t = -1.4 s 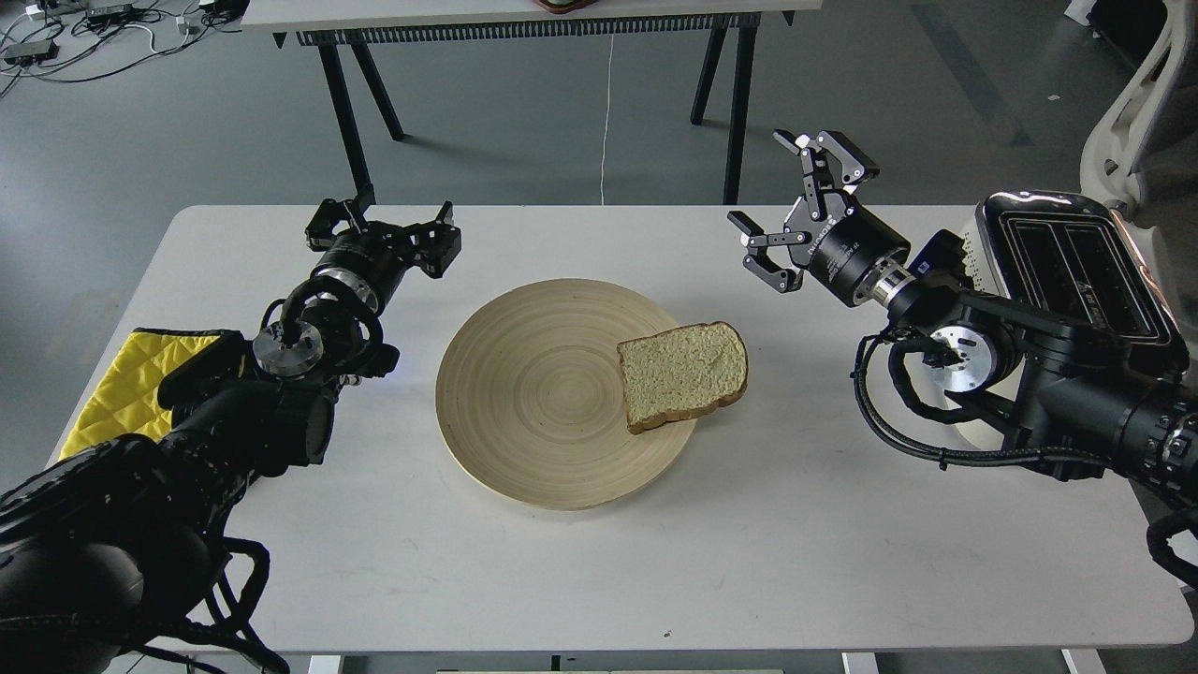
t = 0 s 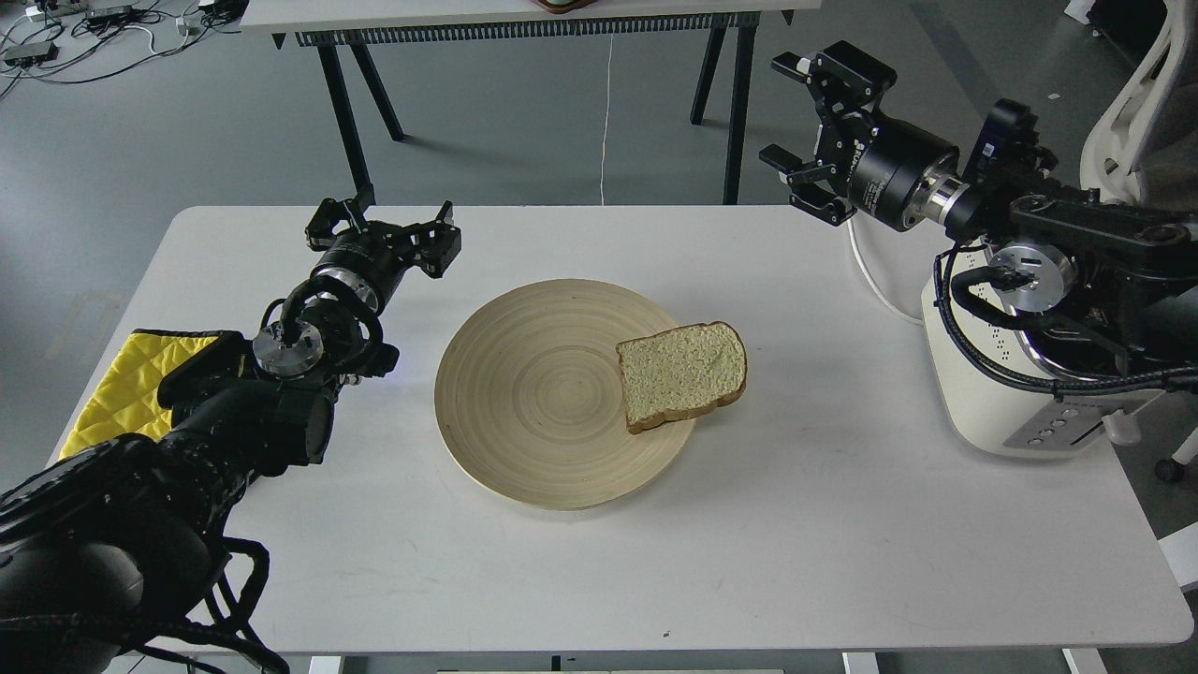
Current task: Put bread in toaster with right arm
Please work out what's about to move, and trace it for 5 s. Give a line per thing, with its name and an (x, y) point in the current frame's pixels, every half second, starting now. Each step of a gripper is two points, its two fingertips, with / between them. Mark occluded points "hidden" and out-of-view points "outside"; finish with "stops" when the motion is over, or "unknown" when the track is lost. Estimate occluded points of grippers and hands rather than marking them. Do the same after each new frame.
slice of bread: (681, 374) (681, 374) (681, 374) (681, 374) (681, 374) (678, 373) (722, 299) (820, 160) (974, 71) (1104, 156) (1110, 222)
robot's right gripper: (780, 72)/(774, 152) (744, 207)/(790, 249) (748, 301)/(788, 342) (729, 326)/(754, 354) (727, 340)/(749, 364) (731, 343)/(741, 355) (717, 326)/(717, 327) (803, 137)/(803, 138) (1078, 4)/(1080, 5) (1175, 122)/(1176, 122) (1171, 166)/(1173, 166)

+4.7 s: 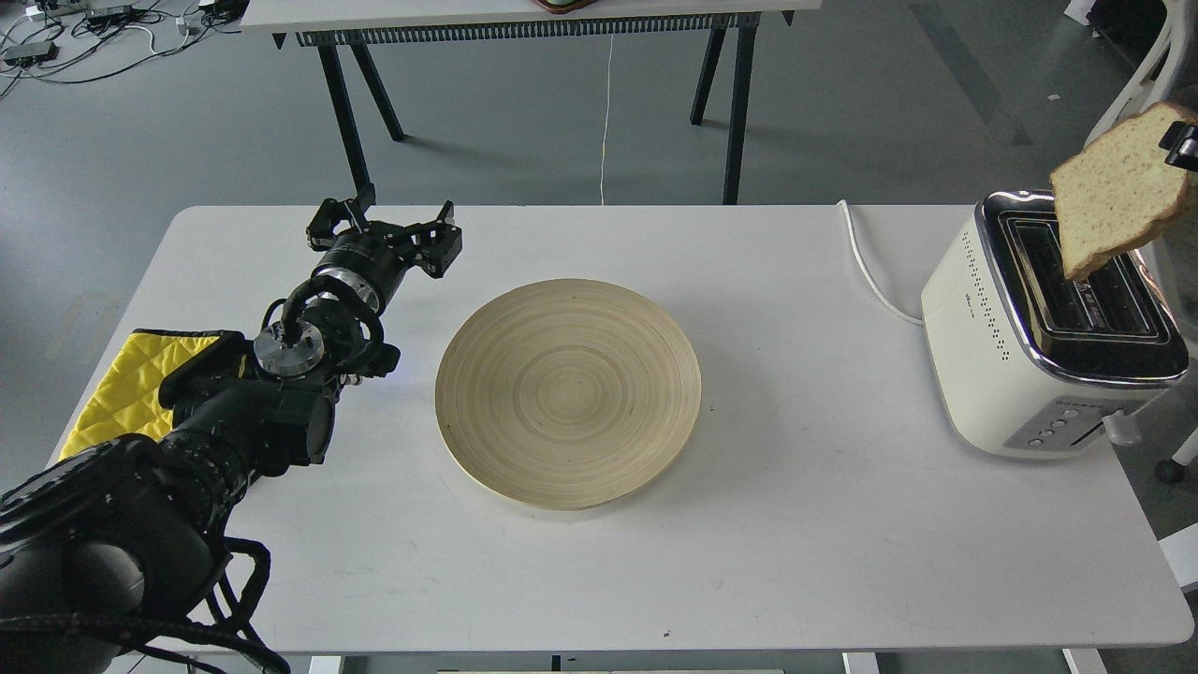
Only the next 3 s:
slice of bread: (1123, 189) (1105, 236) (1079, 256) (1050, 265) stops
robot's right gripper: (1184, 134)/(1186, 135) (1166, 183)/(1168, 183) (1112, 196)/(1188, 218) (1071, 158)/(1147, 191) (873, 35)/(874, 115) (832, 94)/(778, 172) (805, 148)/(756, 220)

